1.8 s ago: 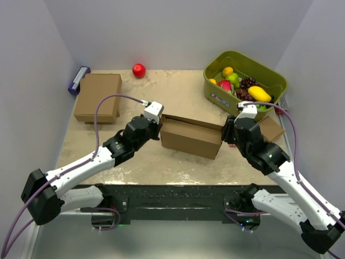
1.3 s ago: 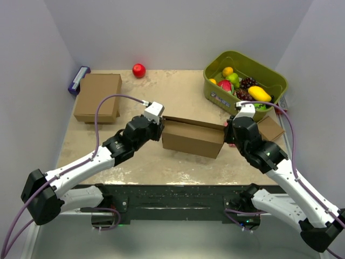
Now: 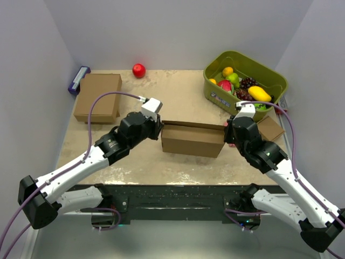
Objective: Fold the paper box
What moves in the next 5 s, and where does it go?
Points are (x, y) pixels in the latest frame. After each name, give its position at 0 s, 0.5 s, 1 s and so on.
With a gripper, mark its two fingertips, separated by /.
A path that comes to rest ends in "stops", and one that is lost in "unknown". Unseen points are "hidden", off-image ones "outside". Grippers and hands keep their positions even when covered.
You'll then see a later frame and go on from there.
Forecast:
robot's left gripper: (161, 123)/(163, 124) (162, 125)/(162, 125) (163, 129)/(163, 129) (164, 132)/(164, 132) (164, 132)/(164, 132) (165, 132)/(165, 132) (160, 137)/(169, 142) (154, 128)/(167, 134) (157, 126)/(168, 130) (160, 131)/(168, 133) (163, 130)/(168, 131)
robot's right gripper: (226, 128)/(226, 128) (226, 129)/(226, 129) (226, 130)/(226, 131) (220, 137)/(235, 137) (216, 127)/(222, 127) (217, 136)/(220, 137) (218, 135)/(221, 136) (218, 135)/(221, 136) (218, 135)/(221, 136) (215, 135)/(222, 137) (223, 131)/(236, 134)

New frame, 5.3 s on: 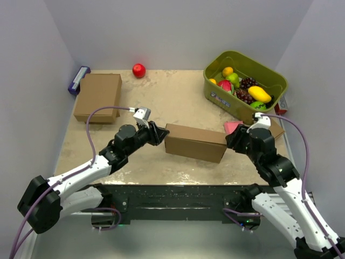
brown cardboard box: (196, 143) (196, 143) (196, 144) (197, 144) (199, 145) (199, 145) (199, 145) (199, 145) (199, 145) (193, 144) (176, 139)
robot's left gripper: (164, 129)/(168, 131) (164, 129)/(168, 131) (165, 129)/(168, 131) (166, 128)/(169, 129) (168, 128)/(171, 129) (169, 126)/(172, 127) (170, 126)/(172, 127) (170, 126)/(172, 127) (170, 126)/(172, 127) (169, 125)/(171, 126) (145, 126)/(148, 127)
robot's right gripper: (227, 136)/(236, 139) (228, 139)/(236, 141) (227, 140)/(229, 140) (229, 143)/(230, 144) (230, 149)/(236, 151) (230, 149)/(237, 151) (228, 151)/(235, 153) (228, 152)/(232, 153) (228, 153)/(229, 153) (226, 152)/(227, 152) (201, 145)/(202, 145)

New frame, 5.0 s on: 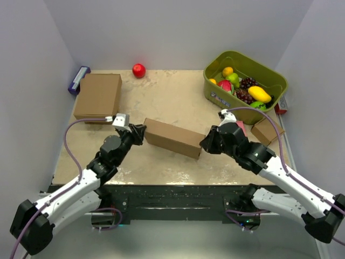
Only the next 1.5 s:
robot's left gripper: (144, 127)/(147, 127) (137, 147)/(150, 149) (137, 134)/(153, 136) (114, 107)/(134, 109)
robot's right gripper: (200, 144)/(201, 144) (186, 158)/(197, 156) (195, 134)/(210, 136) (218, 115)/(237, 115)

